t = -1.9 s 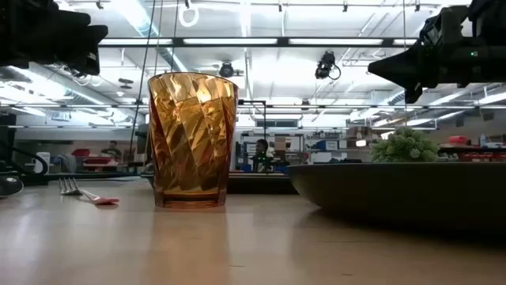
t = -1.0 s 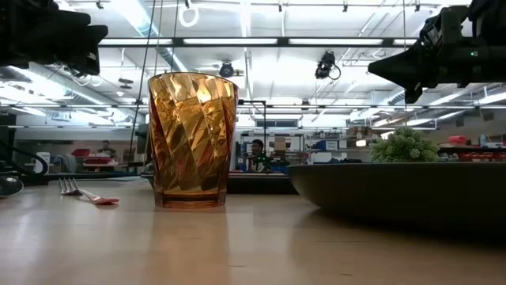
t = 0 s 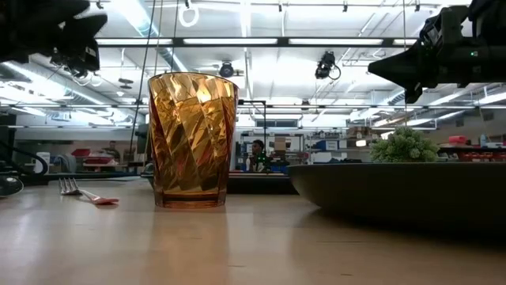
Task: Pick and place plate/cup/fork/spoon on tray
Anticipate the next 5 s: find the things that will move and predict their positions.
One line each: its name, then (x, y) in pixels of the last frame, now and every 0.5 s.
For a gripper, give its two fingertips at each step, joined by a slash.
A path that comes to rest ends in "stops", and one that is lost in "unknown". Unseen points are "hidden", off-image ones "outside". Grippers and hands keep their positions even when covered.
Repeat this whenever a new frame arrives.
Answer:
amber faceted cup: (193, 140) (193, 140) (193, 140) (193, 140) (193, 140) (193, 140) (193, 140) (192, 140) (189, 140) (189, 138) (198, 127)
robot's left gripper: (107, 17)/(91, 3) outside outside (120, 5)/outside (163, 46)/(159, 35) (183, 80)/(184, 67) (192, 93)/(195, 73) (193, 107)/(194, 90) (193, 111)/(195, 99) (195, 122)/(196, 118) (204, 118)/(204, 117)
robot's right gripper: (369, 66)/(369, 67) (371, 56)/(370, 57) (379, 28)/(378, 29) (367, 33)/(367, 34) (361, 26)/(361, 27) (354, 54)/(354, 55) (353, 59)/(353, 60) (352, 55)/(352, 56) (351, 52)/(351, 53) stops

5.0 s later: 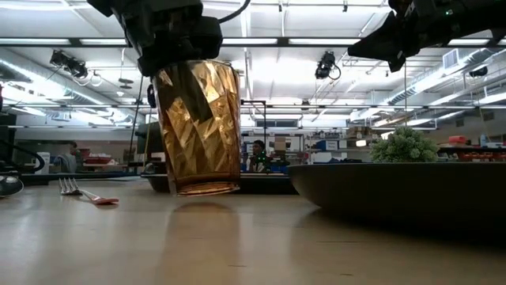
amber faceted cup: (198, 127) (255, 118) (300, 124) (312, 148) (308, 157) (308, 158) (311, 158) (317, 158) (324, 158) (332, 158) (336, 158)
robot's left gripper: (204, 118)/(204, 117) (245, 92)/(245, 92) (297, 116)/(298, 116) (300, 145)/(301, 144) (305, 142)/(312, 141) (283, 120)/(287, 117) (288, 148)/(292, 147) (299, 153)/(303, 153) (310, 154)/(316, 154) (317, 149)/(323, 148) (317, 150)/(321, 151)
robot's right gripper: (351, 50)/(351, 51) (350, 48)/(350, 48) (353, 57)/(353, 58) (362, 56)/(362, 57) (361, 56)/(361, 57) (360, 57)/(360, 57) (358, 50)/(358, 51) (358, 49)/(358, 50) (358, 49)/(358, 50) (358, 49)/(358, 49) (360, 45)/(360, 45)

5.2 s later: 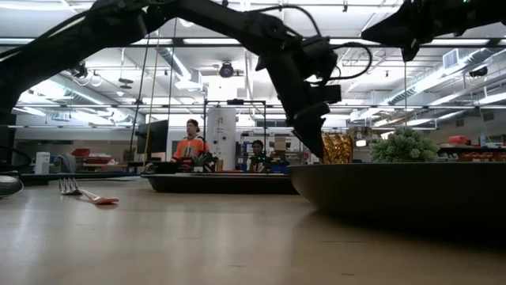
dark round plate: (435, 195) (435, 195) (435, 195) (435, 195) (435, 195) (435, 195) (435, 195) (435, 195) (433, 195) (426, 186) (416, 155)
robot's left gripper: (320, 156)/(323, 156) (315, 148)/(316, 148) (310, 159)/(310, 159) (278, 163)/(278, 164) (261, 155)/(261, 155) (262, 155)/(268, 147) (275, 156)/(290, 137) (288, 155)/(304, 141) (289, 180)/(305, 170) (291, 185)/(303, 178) (295, 183)/(298, 181)
robot's right gripper: (365, 36)/(365, 36) (367, 34)/(367, 34) (367, 36)/(367, 36) (362, 32)/(362, 33) (362, 33)/(362, 34) (358, 38)/(358, 39) (356, 38)/(356, 39) (354, 39)/(354, 40) stops

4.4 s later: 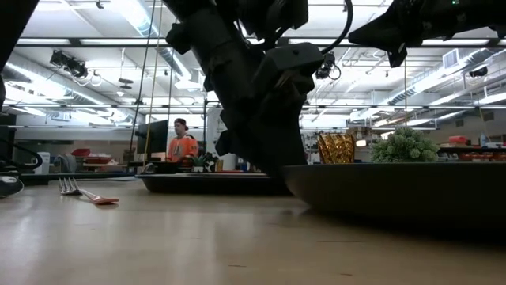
dark round plate: (429, 195) (418, 164) (408, 133) (378, 133) (337, 144) (320, 156) (318, 177) stops
robot's left gripper: (290, 185)/(304, 178) (294, 183)/(299, 180) (297, 181)/(298, 180) (302, 139)/(302, 139) (278, 147)/(279, 147) (270, 158)/(270, 158) (269, 163)/(273, 162) (239, 146)/(243, 143) (204, 139)/(203, 135) (183, 121)/(186, 124) (137, 144)/(137, 144)

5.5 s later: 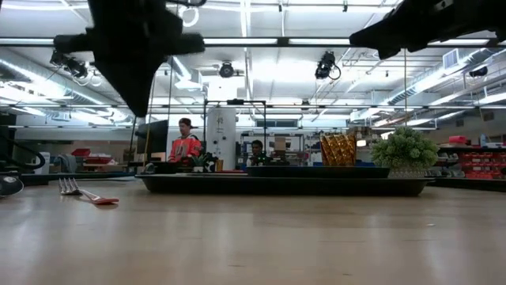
robot's left gripper: (139, 117)/(139, 117) (94, 136)/(95, 136) (68, 156)/(99, 153) (71, 173)/(102, 172) (62, 196)/(92, 195) (71, 193)/(102, 191) (86, 192)/(116, 189) (82, 200)/(107, 200) (71, 202)/(79, 204) (69, 200)/(86, 200) (78, 199)/(94, 199)
robot's right gripper: (353, 41)/(352, 41) (353, 38)/(353, 38) (355, 34)/(355, 35) stops

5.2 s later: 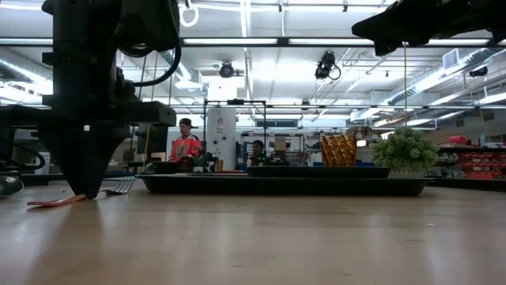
metal fork with red handle: (85, 194) (85, 194) (78, 167) (143, 159) (183, 167) (213, 178) hidden hidden hidden hidden hidden
robot's left gripper: (83, 199)/(89, 199) (80, 198)/(82, 198) (68, 170)/(71, 170) (144, 157)/(147, 157) (211, 158)/(213, 157) (223, 178)/(224, 177) (227, 175)/(229, 174) (225, 176)/(229, 174) (226, 174)/(234, 170) (222, 123)/(227, 118) (122, 83)/(127, 79)

